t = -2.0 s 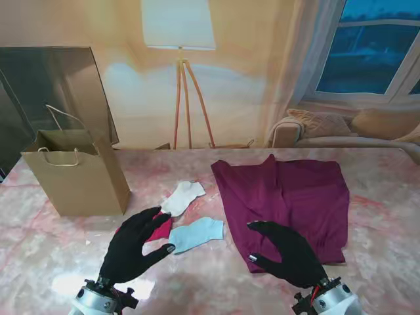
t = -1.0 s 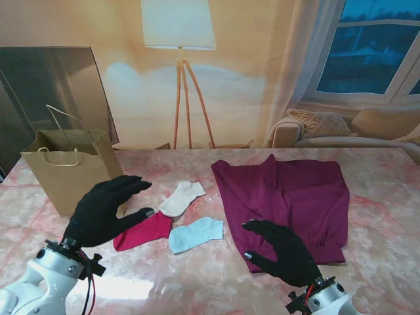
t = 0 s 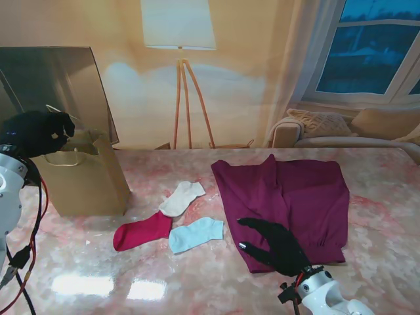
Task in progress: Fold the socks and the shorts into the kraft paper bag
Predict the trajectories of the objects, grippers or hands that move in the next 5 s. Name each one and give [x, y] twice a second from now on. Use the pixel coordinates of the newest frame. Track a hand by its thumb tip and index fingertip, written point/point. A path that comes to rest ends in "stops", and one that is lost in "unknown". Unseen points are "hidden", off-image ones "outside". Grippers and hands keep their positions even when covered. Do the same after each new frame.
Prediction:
left robot hand: [66, 140]/[72, 135] [64, 136]/[69, 133] [70, 138]/[74, 135] [72, 143]/[76, 139] [82, 161]/[88, 162] [80, 159]/[83, 149] [78, 156]/[79, 135] [76, 153]/[74, 122] [90, 140]/[84, 106] [111, 154]/[103, 116] [129, 189]/[121, 156]
right robot hand: [240, 245]/[238, 220] [235, 239]/[233, 217] [235, 238]/[233, 218] [234, 239]/[232, 219] [233, 238]/[232, 220] [234, 238]/[233, 220] [234, 239]/[233, 220] [235, 239]/[234, 220] [235, 239]/[234, 220] [235, 239]/[234, 220] [231, 237]/[230, 218]

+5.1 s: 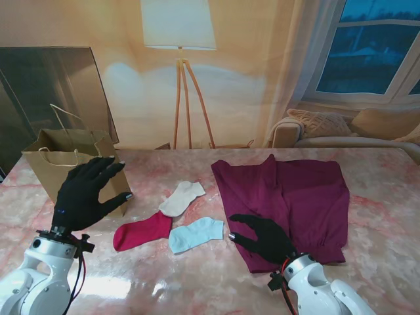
left robot hand: [132, 196]/[124, 163] [146, 210]/[145, 187] [162, 199]/[169, 179] [175, 189]/[180, 172] [182, 186]/[187, 170] [182, 187]/[189, 173] [183, 189]/[188, 178] [186, 191]/[187, 184] [190, 191]/[189, 185] [184, 196]/[186, 192] [178, 200]/[178, 195]
right robot hand: [230, 236]/[229, 218] [223, 230]/[223, 213] [225, 232]/[225, 215] stops

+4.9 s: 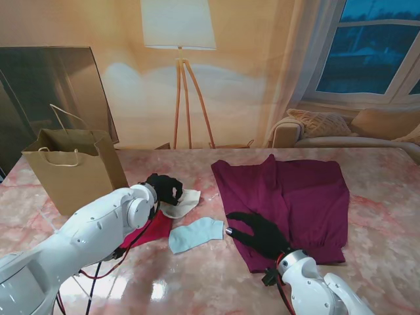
white sock: [180, 203] [181, 204] [181, 204] [181, 205] [181, 205] [181, 200] [182, 191] [182, 186] [184, 192] [186, 195] [185, 197]
left robot hand: [176, 203]/[177, 198] [183, 192]/[181, 188] [189, 194]/[191, 184] [191, 198]/[194, 188] [192, 199]/[194, 193] [190, 190]/[192, 185] [187, 177]/[189, 171] [185, 171]/[187, 166] [183, 185]/[186, 181] [183, 195]/[185, 191] [185, 194]/[185, 189]

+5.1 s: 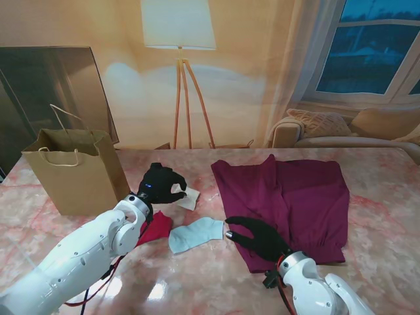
white sock: [185, 197] [185, 198] [186, 199] [184, 200] [177, 181] [158, 150] [96, 125] [74, 133] [70, 136] hidden hidden
left robot hand: [186, 194]/[184, 189] [184, 197]/[190, 179] [184, 201]/[190, 182] [185, 200]/[190, 192] [177, 181]/[181, 172] [157, 150]/[160, 140] [93, 124]/[96, 112] [70, 133]/[74, 122] [67, 136]/[70, 124] [70, 137]/[70, 123] [75, 134]/[76, 119]

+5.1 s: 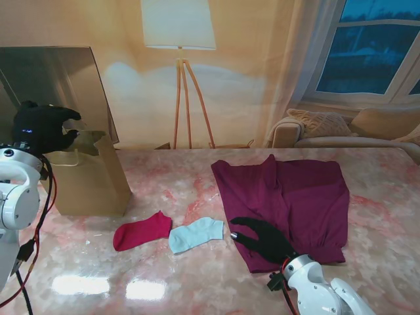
red sock: [142, 232] [142, 232] [142, 232] [142, 232] [142, 232] [142, 232] [142, 232] [138, 233] [131, 235] [126, 239] [123, 241]
left robot hand: [77, 133]/[80, 118] [119, 158]/[126, 146] [144, 207]/[156, 199] [160, 228]/[172, 221] [164, 228]/[180, 221] [162, 227]/[178, 218] [161, 225]/[169, 221] [151, 224]/[157, 221] [132, 231]/[139, 227] [116, 240]/[125, 238] [114, 241]/[127, 235]

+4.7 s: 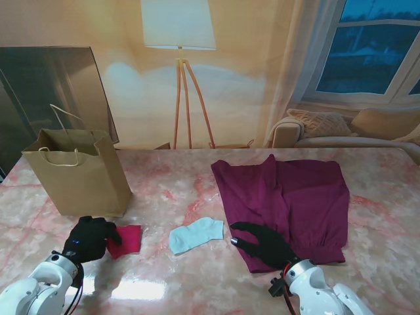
red sock: [123, 241] [123, 241] [124, 241] [125, 242] [126, 245] [128, 235] [125, 196] [109, 161] [87, 134] [73, 124] [75, 135]
left robot hand: [109, 243]/[120, 243] [118, 239]/[132, 229] [125, 236]/[142, 218] [129, 237]/[139, 226] [131, 240]/[136, 232] [133, 228]/[138, 220] [128, 188]/[134, 181] [111, 152]/[116, 145] [88, 126]/[93, 118] [75, 116]/[80, 109] [75, 128]/[79, 118]

